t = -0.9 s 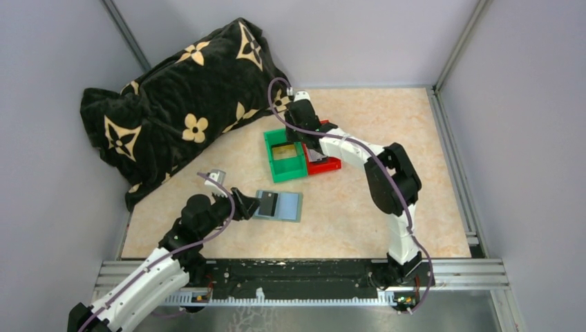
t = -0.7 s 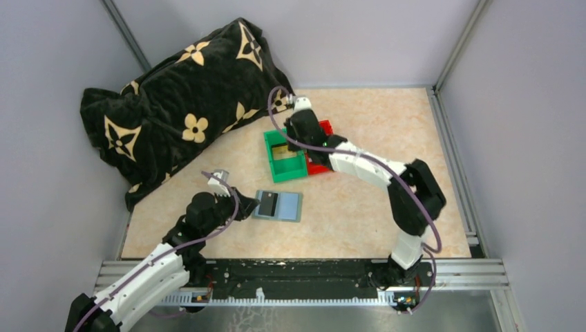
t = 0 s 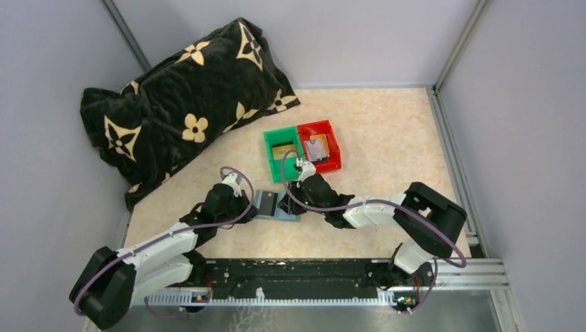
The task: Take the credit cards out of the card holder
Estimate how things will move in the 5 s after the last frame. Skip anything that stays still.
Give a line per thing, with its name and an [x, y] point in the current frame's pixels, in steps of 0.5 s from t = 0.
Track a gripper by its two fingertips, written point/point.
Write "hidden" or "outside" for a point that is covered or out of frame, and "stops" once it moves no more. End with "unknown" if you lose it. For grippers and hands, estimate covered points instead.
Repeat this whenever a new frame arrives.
black credit card: [268, 204] [269, 204] [270, 200] [276, 202] [280, 217] [285, 231] [284, 233] [284, 214] [276, 202] [274, 197] [283, 170]
robot's left gripper: [259, 211]/[259, 211] [260, 212]/[260, 212] [261, 212]/[261, 212] [254, 209]/[266, 208] [264, 199]/[277, 204] [282, 214]/[284, 218] [282, 220]/[282, 220] [278, 202]/[278, 202] [265, 193]/[265, 193] [262, 188]/[262, 188] [255, 183]/[258, 186]
robot's right gripper: [278, 204]/[281, 203] [271, 207]/[277, 206] [273, 207]/[273, 207] [285, 196]/[285, 196] [288, 216]/[288, 216] [292, 231]/[292, 231] [292, 232]/[292, 232] [297, 205]/[303, 198] [294, 195]/[300, 188] [284, 201]/[286, 196] [288, 183]/[288, 183]

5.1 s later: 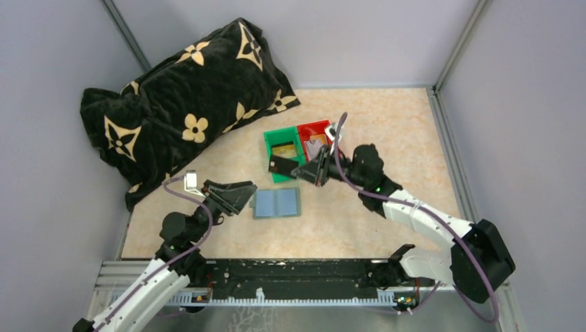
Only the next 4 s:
black credit card: [284, 166] [288, 138] [286, 152] [283, 149] [288, 153] stops
robot's left gripper: [251, 181]/[255, 185] [242, 188]/[250, 189] [241, 188]/[250, 189] [240, 188]/[250, 189] [241, 188]/[251, 189] [249, 194]/[256, 194] [222, 189]/[232, 185] [214, 195]/[224, 191] [218, 196]/[236, 190]
robot's right gripper: [292, 170]/[292, 170] [293, 143]/[293, 143] [290, 153]/[290, 153] [287, 150]/[287, 150] [285, 142]/[296, 139] [282, 173]/[292, 167] [256, 206]/[277, 194] [259, 205]/[269, 200] [264, 200]/[280, 194]

